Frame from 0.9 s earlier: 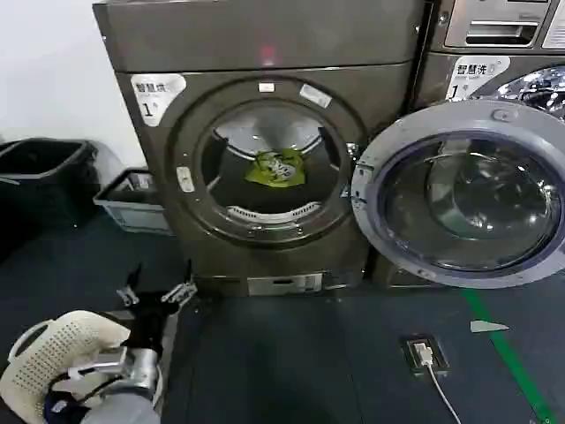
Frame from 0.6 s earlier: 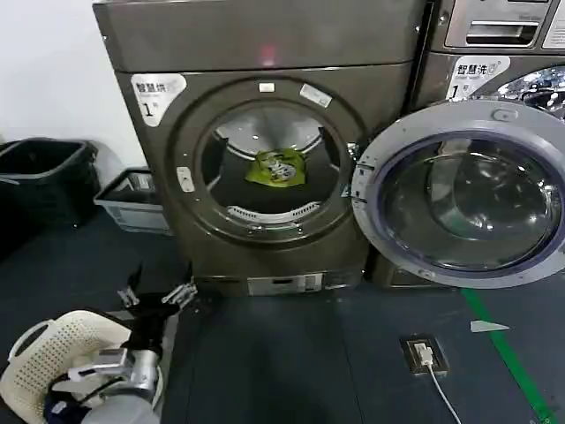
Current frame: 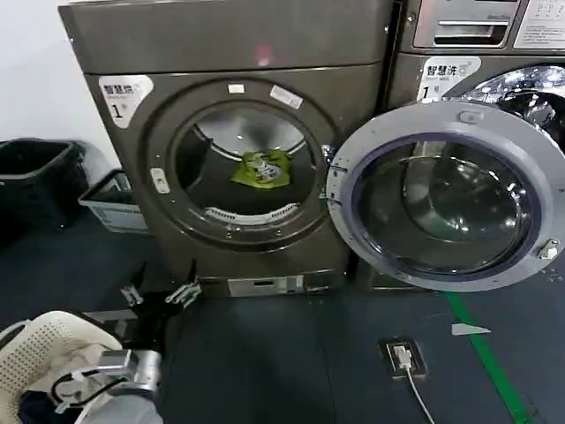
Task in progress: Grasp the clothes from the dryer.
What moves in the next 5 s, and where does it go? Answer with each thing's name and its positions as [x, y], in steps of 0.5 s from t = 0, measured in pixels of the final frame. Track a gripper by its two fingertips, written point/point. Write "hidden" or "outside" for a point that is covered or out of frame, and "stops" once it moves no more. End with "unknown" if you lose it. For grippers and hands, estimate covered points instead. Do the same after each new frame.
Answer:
green printed garment: [262, 169] [249, 169] [237, 170] [235, 171] [236, 179] [235, 187] [232, 196] [234, 208] [235, 221] [237, 232] hidden

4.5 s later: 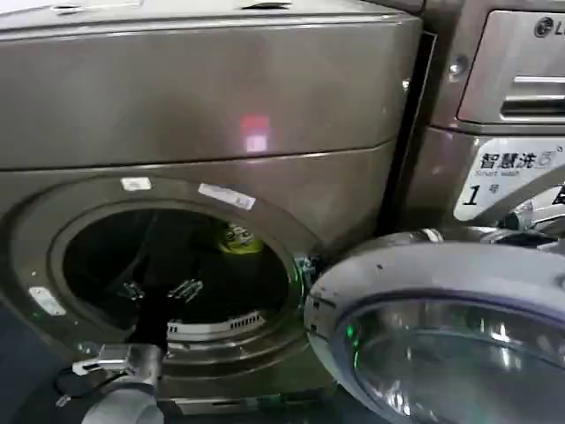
robot's left gripper: [164, 257]/[201, 257] [163, 258]/[201, 257] [167, 252]/[204, 252] [194, 228]/[225, 228] [210, 202]/[237, 203] [237, 203]/[259, 213] [252, 242]/[258, 264] [228, 257]/[227, 279] [224, 272]/[224, 272] [250, 254]/[250, 254] [254, 205]/[254, 205]

